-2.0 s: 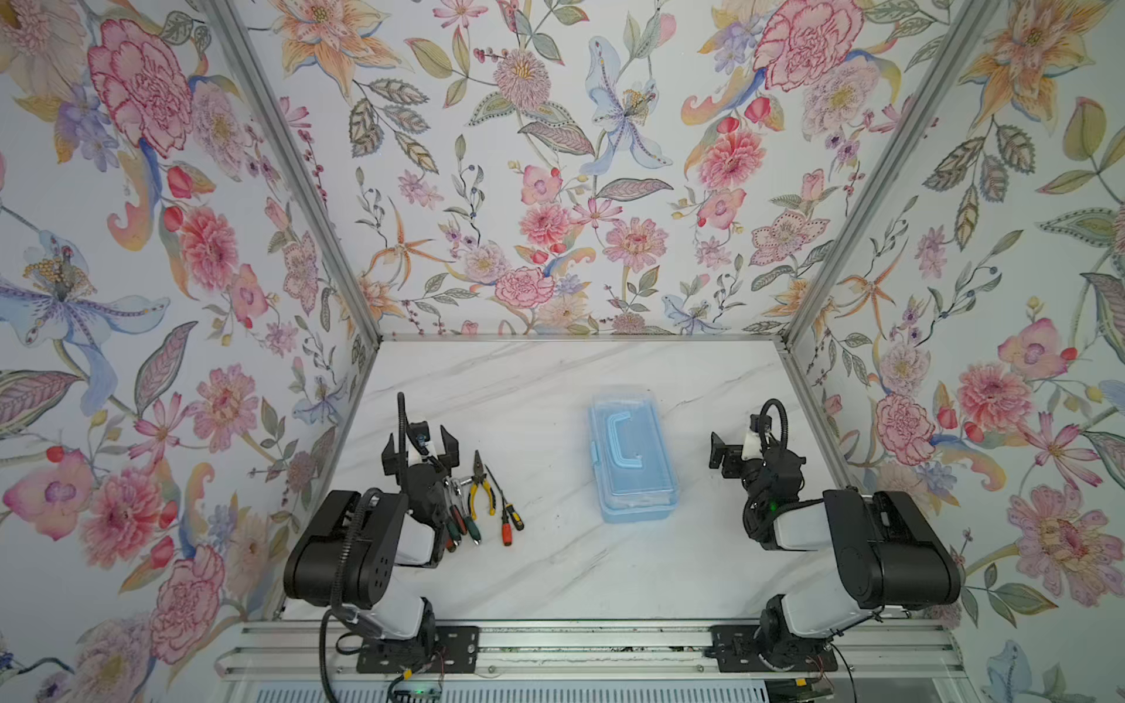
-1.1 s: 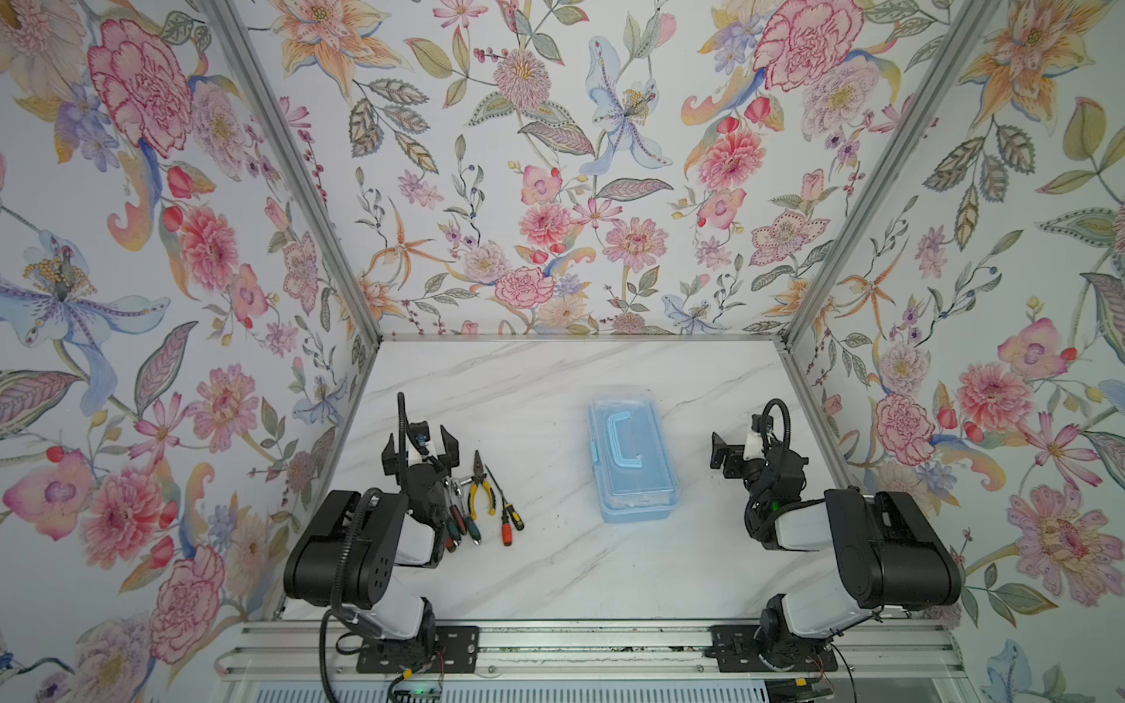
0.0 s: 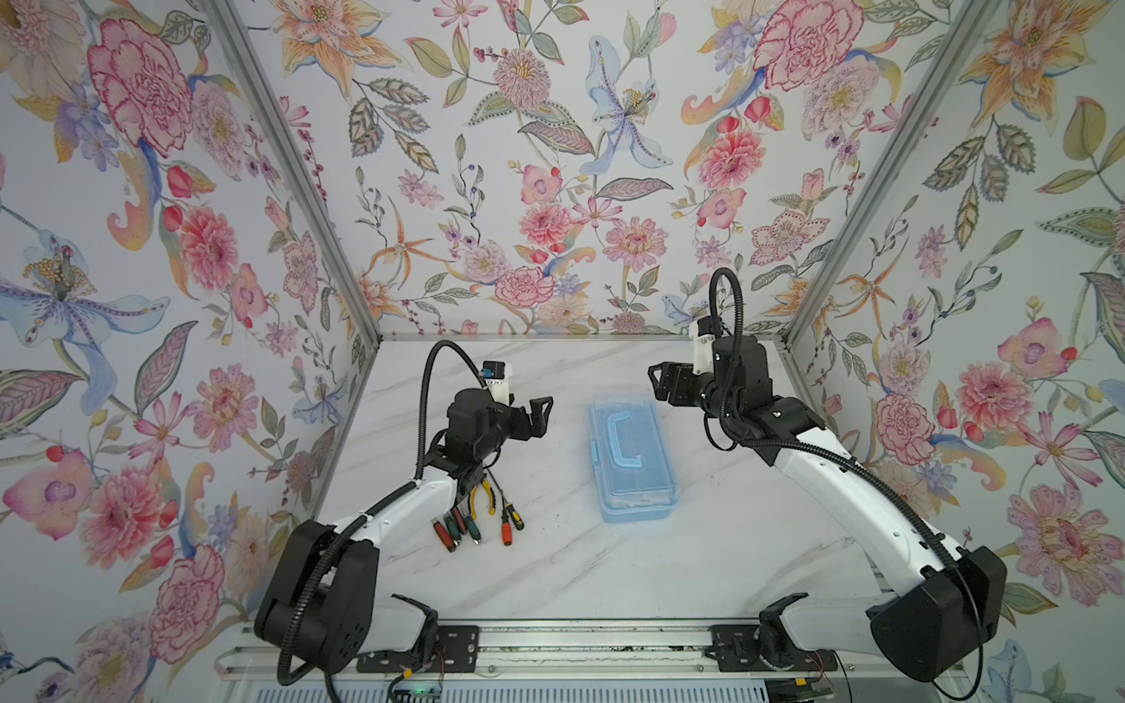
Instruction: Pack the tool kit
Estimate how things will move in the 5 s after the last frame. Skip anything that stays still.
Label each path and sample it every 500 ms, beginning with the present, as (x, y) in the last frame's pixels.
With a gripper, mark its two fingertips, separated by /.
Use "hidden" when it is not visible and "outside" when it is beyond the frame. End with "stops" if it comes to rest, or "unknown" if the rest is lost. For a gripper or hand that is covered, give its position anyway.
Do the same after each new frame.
robot's left gripper: (514, 397)/(551, 400) (555, 433)/(583, 435) (574, 451)/(598, 452) (574, 453)/(598, 455) (573, 442)/(598, 443) (576, 449)/(600, 451) (587, 457)/(601, 455) (586, 478)/(597, 468) (590, 470)/(600, 460) (595, 462)/(603, 451) (576, 419)/(574, 408)
robot's right gripper: (651, 371)/(684, 373) (604, 430)/(628, 431) (606, 447)/(627, 448) (598, 436)/(617, 440) (603, 430)/(611, 435) (610, 435)/(612, 438) stops

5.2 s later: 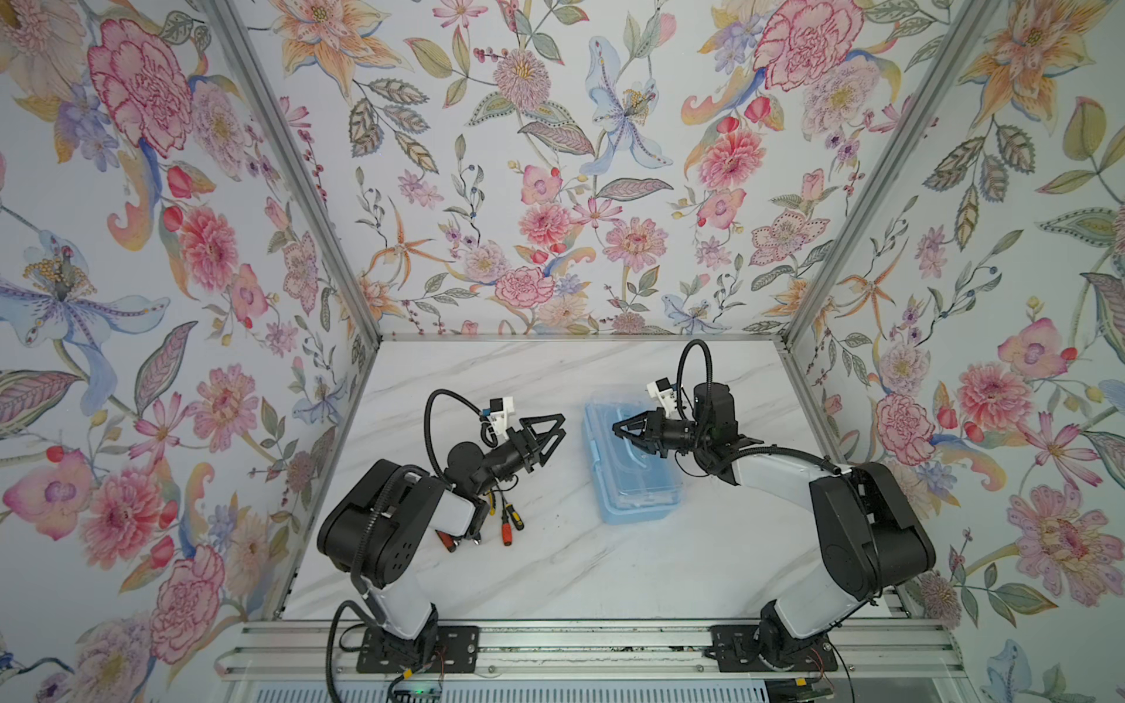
blue toolbox with clear lid: (631, 457) (629, 453) (626, 449) (618, 442) (598, 440) (585, 452) (594, 452) (610, 453) (606, 456) (596, 452) (597, 449)
robot's left gripper: (564, 432)/(564, 419) (589, 460)/(592, 445) (592, 440)/(594, 426) (587, 435)/(589, 417) (582, 417)/(579, 400) (568, 410)/(563, 398) (564, 411)/(561, 401) (561, 416)/(560, 407) (561, 417)/(561, 409) (563, 420)/(573, 412) (567, 422)/(581, 415)
robot's right gripper: (614, 431)/(616, 434) (624, 420)/(625, 423) (625, 420)/(625, 423) (616, 416)/(617, 419) (606, 422)/(608, 424) (616, 444)/(618, 445) (632, 414)/(633, 415) (623, 426)/(625, 426) (625, 421)/(627, 422) (626, 411)/(627, 413) (632, 412)/(632, 413)

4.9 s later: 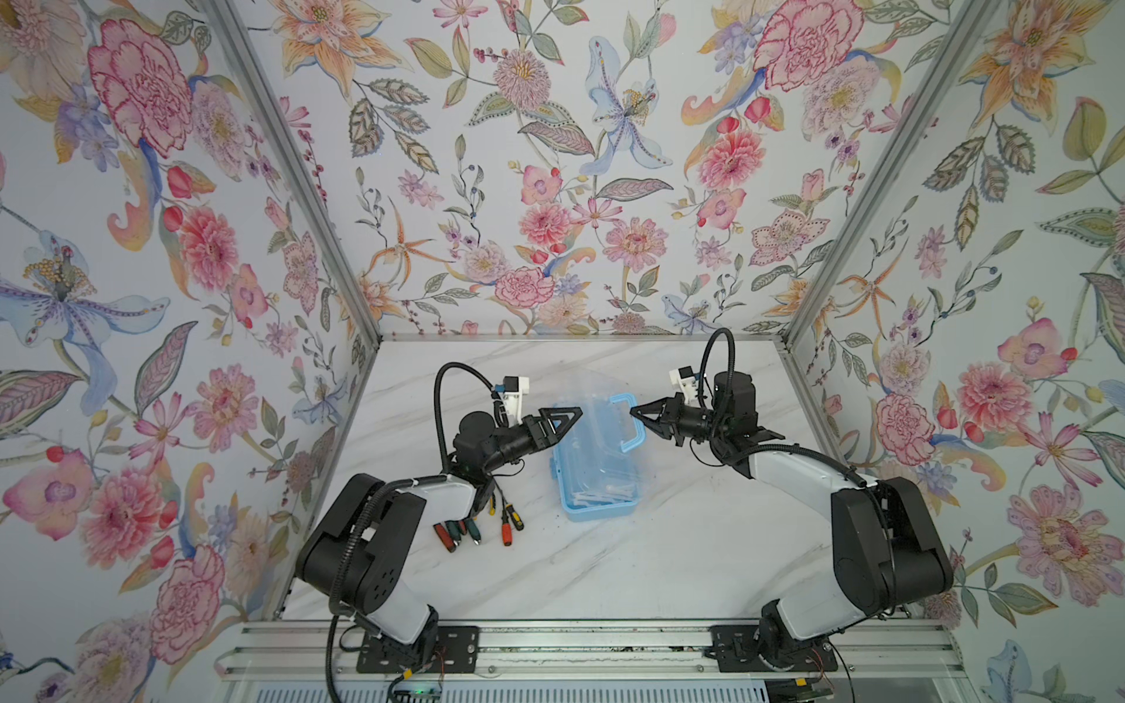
robot's left gripper: (569, 419)/(581, 412) (560, 428)/(579, 422) (557, 433)/(577, 427) (570, 430)/(590, 424) (591, 411)/(608, 406) (621, 400)/(638, 396) (629, 397)/(653, 395) (645, 389)/(671, 388) (585, 380)/(616, 380) (515, 450)/(553, 447) (517, 477)/(553, 471)
robot's right gripper: (631, 411)/(631, 413) (631, 413)/(631, 414) (633, 412)/(633, 414) (633, 413)/(633, 415) (636, 406)/(642, 417) (669, 404)/(684, 416) (696, 412)/(713, 427) (691, 415)/(714, 432) (675, 412)/(703, 423) (643, 422)/(674, 425) (641, 424)/(672, 428)

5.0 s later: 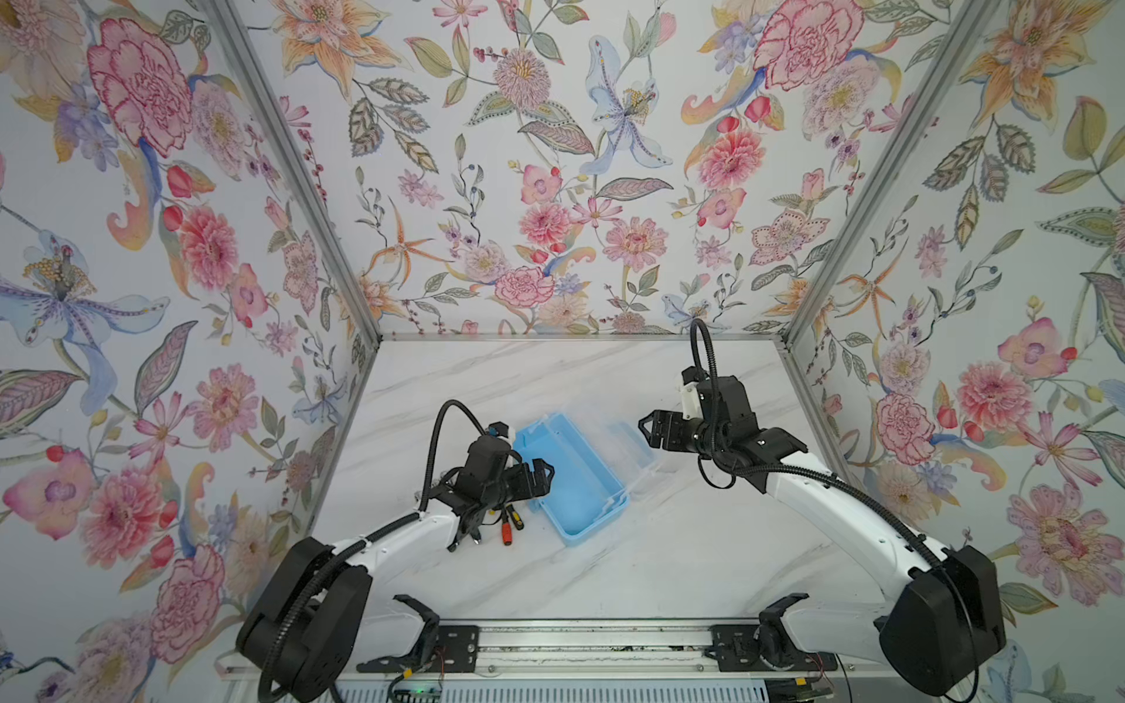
blue toolbox with clear lid: (591, 469) (605, 452) stops
robot's left gripper: (517, 477)/(553, 471) (533, 442)/(569, 438) (448, 482)/(485, 461) (420, 523)/(452, 492) (419, 536)/(442, 515) (421, 521)/(436, 509) (425, 512)/(435, 505) (425, 513)/(435, 505) (427, 514)/(436, 508) (431, 510)/(435, 507) (441, 487)/(446, 485)

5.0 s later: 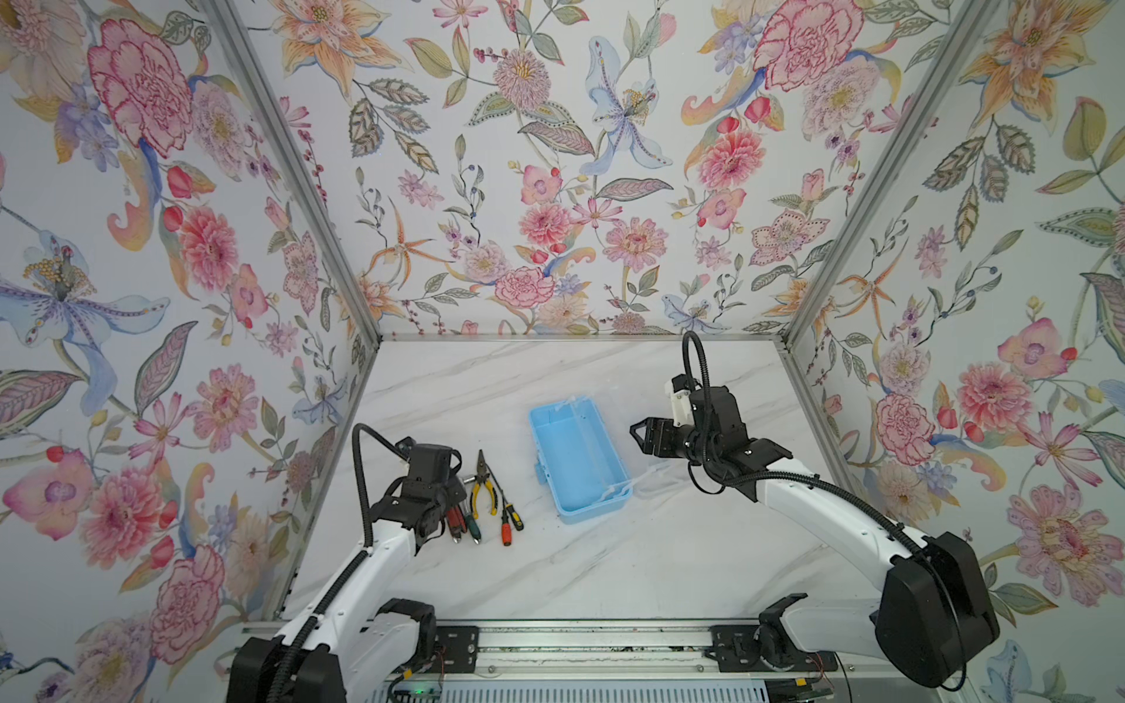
red-handled ratchet wrench: (447, 504) (551, 448) (570, 448) (577, 449) (584, 446) stops
robot's left gripper: (441, 487)/(446, 485) (563, 424)/(567, 422) (569, 432)/(572, 430) (572, 437)/(576, 435) (575, 435)/(586, 430) (559, 415)/(576, 410) (468, 476)/(486, 465) (427, 510)/(444, 494) (422, 513)/(437, 496) stops
robot's right gripper: (632, 430)/(658, 431) (638, 429)/(665, 431) (640, 429)/(667, 431) (634, 429)/(661, 430) (616, 429)/(644, 428) (593, 419)/(620, 414) (509, 450)/(524, 443) (469, 497)/(483, 488) (451, 494)/(460, 489) stops

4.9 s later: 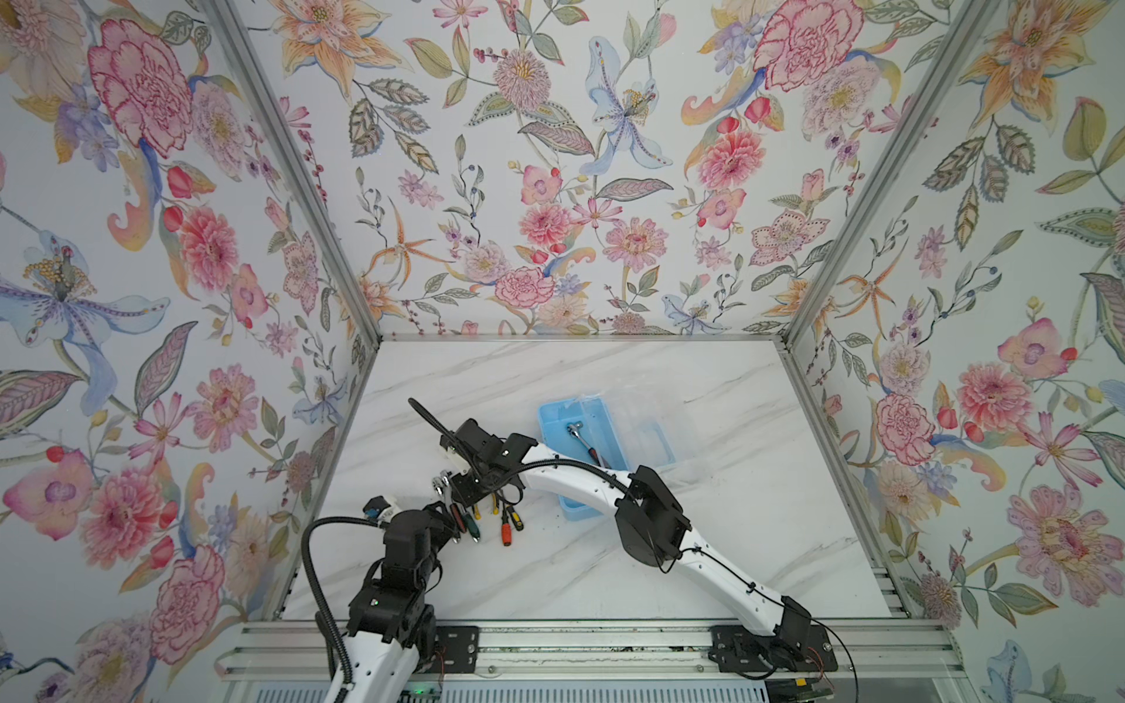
green-handled ratchet wrench: (462, 506) (473, 497) (483, 486) (533, 447) (565, 435) (566, 453) stops
robot's left gripper: (427, 521)/(441, 504) (427, 519)/(441, 502) (433, 510)/(447, 495) (440, 471)/(455, 459) (441, 463)/(456, 452) (441, 468)/(457, 456) (432, 478)/(450, 466) (434, 502)/(450, 491) (431, 510)/(445, 500) (434, 508)/(446, 499) (437, 500)/(443, 496)
robot's right gripper: (453, 498)/(463, 492) (465, 496)/(469, 493) (475, 494)/(477, 493) (522, 421)/(524, 420) (565, 448)/(567, 447) (563, 444)/(569, 443) (548, 441)/(559, 438) (542, 437)/(553, 433) (537, 436)/(547, 433) (509, 465)/(518, 462) (502, 477)/(510, 474)

